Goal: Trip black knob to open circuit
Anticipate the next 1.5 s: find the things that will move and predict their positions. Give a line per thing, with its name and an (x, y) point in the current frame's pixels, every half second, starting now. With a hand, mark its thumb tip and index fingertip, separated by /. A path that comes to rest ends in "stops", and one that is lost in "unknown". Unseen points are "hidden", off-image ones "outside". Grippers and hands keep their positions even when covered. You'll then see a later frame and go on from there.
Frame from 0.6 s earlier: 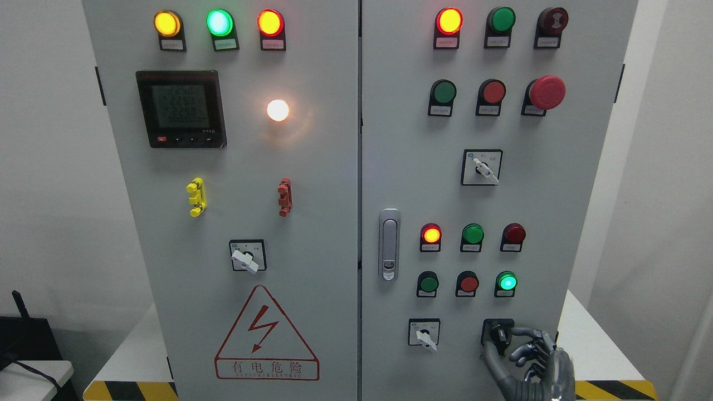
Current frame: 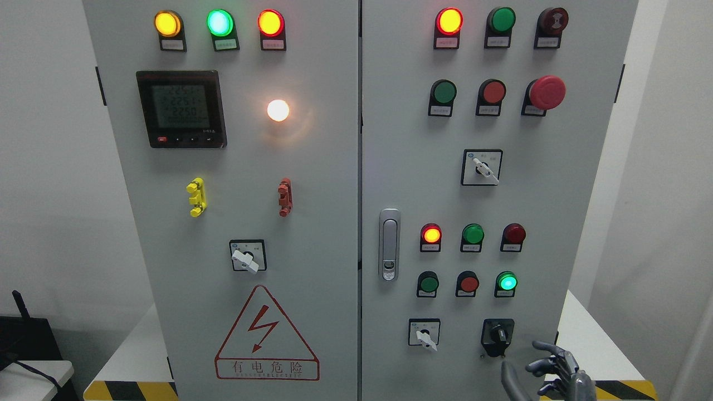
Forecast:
gray five-fingered robot hand: (506, 364)/(534, 343) (508, 395)/(528, 364) (506, 400)/(515, 386) outside

